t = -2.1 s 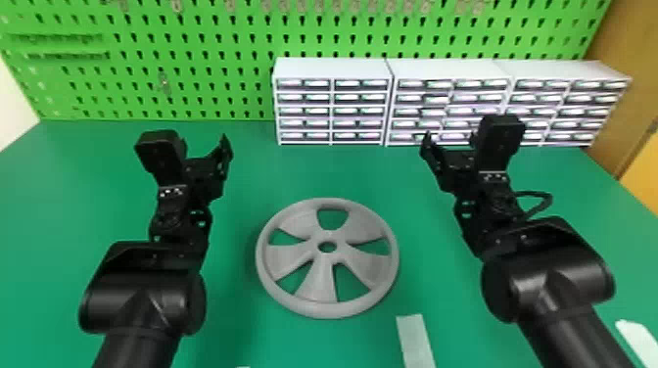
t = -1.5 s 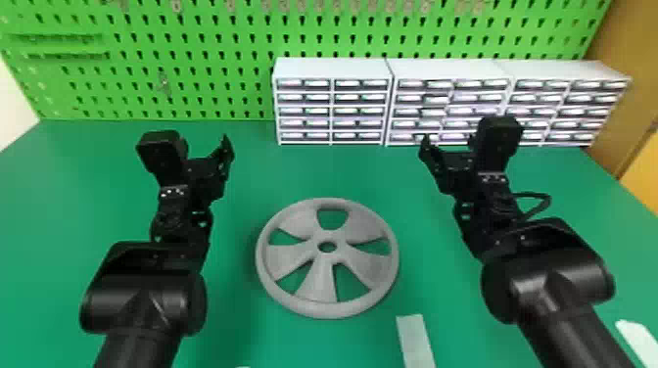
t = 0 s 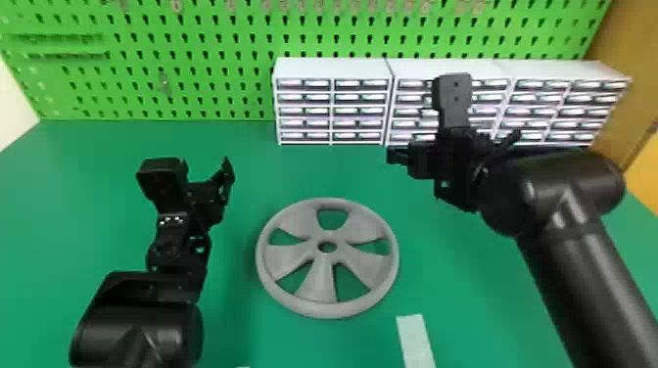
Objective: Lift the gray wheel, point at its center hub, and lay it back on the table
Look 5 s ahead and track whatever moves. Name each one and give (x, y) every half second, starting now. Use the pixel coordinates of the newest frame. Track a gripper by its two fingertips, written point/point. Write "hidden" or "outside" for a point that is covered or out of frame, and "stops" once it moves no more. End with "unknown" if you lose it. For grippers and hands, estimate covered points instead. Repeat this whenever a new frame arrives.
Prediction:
gray spoked wheel: (327, 255) (327, 255) (327, 255) (327, 255) (327, 255) (327, 255) (327, 255) (329, 257) (335, 261) (334, 254) (332, 242)
robot's left gripper: (190, 161)/(226, 158) (186, 159)/(222, 156) (185, 155)/(222, 153) (184, 151)/(221, 149) (184, 147)/(221, 145) stops
robot's right gripper: (392, 149)/(429, 146) (374, 177)/(408, 174) (375, 211)/(409, 207) (367, 230)/(399, 226) (366, 237)/(397, 230) (370, 243)/(401, 235) (374, 246)/(404, 237) (386, 248)/(397, 244) (392, 245)/(397, 244) (392, 243)/(397, 241) (387, 229)/(392, 228)

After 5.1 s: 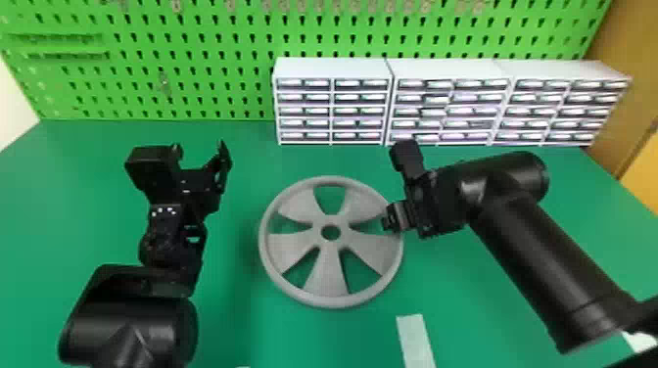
gray spoked wheel: (331, 239) (327, 207) (323, 178) (322, 152) (323, 130) (326, 115) (328, 112) (330, 109) (332, 107) stops
robot's left gripper: (184, 144)/(222, 142) (184, 145)/(222, 143) (183, 144)/(221, 142) (183, 144)/(221, 142) (184, 145)/(221, 142) (184, 144)/(222, 142) (185, 144)/(223, 142) (197, 141)/(225, 140) (227, 136)/(230, 136) (251, 129)/(252, 129) (301, 145)/(302, 145)
robot's right gripper: (386, 224)/(391, 222) (383, 193)/(388, 192) (379, 165)/(385, 164) (384, 131)/(390, 130) (390, 113)/(397, 112) (399, 99)/(406, 99) (401, 97)/(408, 97) (403, 97)/(410, 96) (404, 91)/(411, 91) stops

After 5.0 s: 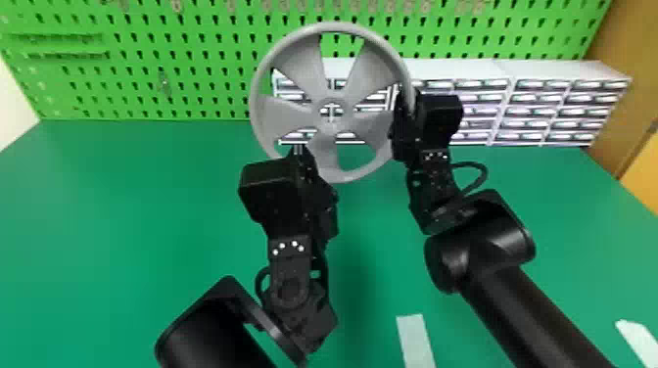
gray spoked wheel: (331, 103) (328, 104) (325, 107) (316, 108) stops
robot's left gripper: (301, 145)/(302, 145) (321, 150)/(322, 150) (322, 141)/(323, 141) (320, 123)/(320, 123) (310, 116)/(311, 116) stops
robot's right gripper: (406, 87)/(413, 87) (402, 88)/(409, 87) (399, 90)/(406, 90) (389, 92)/(395, 91) stops

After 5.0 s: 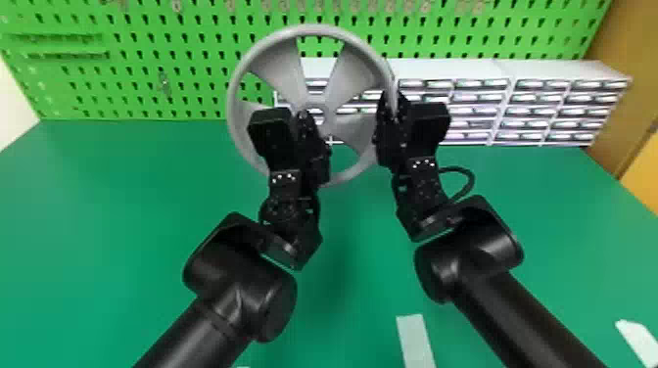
gray spoked wheel: (311, 106) (317, 106) (325, 107) (328, 106) (332, 105) (334, 113) (334, 124) (335, 135) (332, 156) (332, 199) (333, 235)
robot's left gripper: (308, 112)/(309, 112) (317, 113)/(318, 113) (303, 126)/(304, 125) (279, 134)/(280, 134) (249, 136)/(250, 136) (203, 129)/(204, 129) (151, 119)/(152, 119) (139, 116)/(140, 116) (133, 116)/(134, 116) (130, 115)/(131, 115) (131, 111)/(132, 111)
robot's right gripper: (387, 89)/(394, 89) (393, 90)/(400, 90) (398, 91)/(405, 91) (402, 90)/(409, 90) (406, 90)/(413, 89) (410, 92)/(416, 92) (411, 95)/(418, 94) (404, 116)/(410, 115) (398, 134)/(404, 133) (393, 183)/(399, 182) (395, 218)/(401, 217)

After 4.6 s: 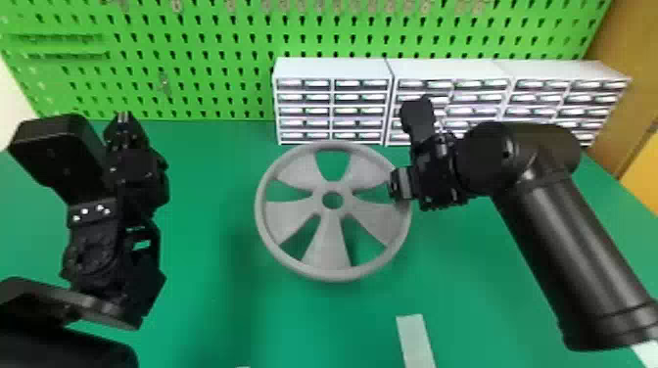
gray spoked wheel: (332, 209) (333, 242) (326, 264) (322, 277) stops
robot's left gripper: (130, 114)/(131, 114) (132, 111)/(133, 111) (140, 111)/(141, 111) (142, 109)/(143, 109) (144, 108)/(145, 108) (145, 108)/(146, 108) (146, 108)/(147, 108) (146, 109)/(147, 109) (153, 114)/(154, 114) (183, 118)/(184, 118) (195, 117)/(196, 117)
robot's right gripper: (394, 190)/(400, 189) (393, 223)/(399, 222) (385, 245)/(390, 244) (381, 256)/(387, 256) (380, 260)/(385, 259) (371, 260)/(395, 257) (367, 256)/(402, 252) (365, 238)/(400, 238) (378, 173)/(411, 174) (390, 133)/(425, 133) (403, 109)/(442, 109)

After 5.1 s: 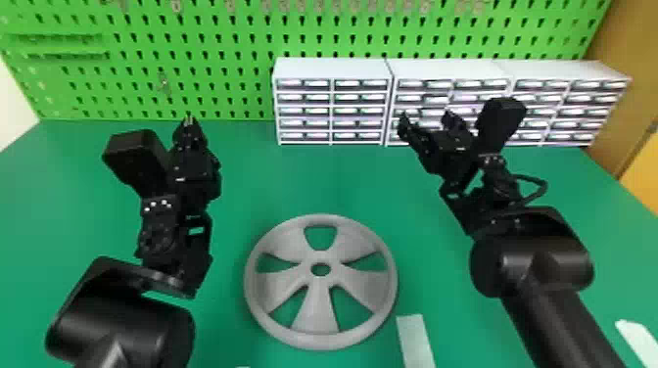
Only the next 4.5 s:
robot's left gripper: (195, 118)/(196, 118) (184, 130)/(191, 129) (168, 138)/(203, 131) (168, 142)/(206, 134) (172, 144)/(210, 137) (172, 144)/(209, 137) (172, 142)/(209, 135) (172, 144)/(210, 136) (175, 144)/(212, 137) (151, 43)/(194, 39)
robot's right gripper: (405, 111)/(443, 110) (398, 122)/(437, 120) (396, 121)/(435, 118) (389, 123)/(428, 119) (391, 127)/(431, 121) (392, 126)/(432, 121) (392, 125)/(432, 120) (393, 126)/(432, 122) (394, 128)/(433, 123) (409, 37)/(455, 31)

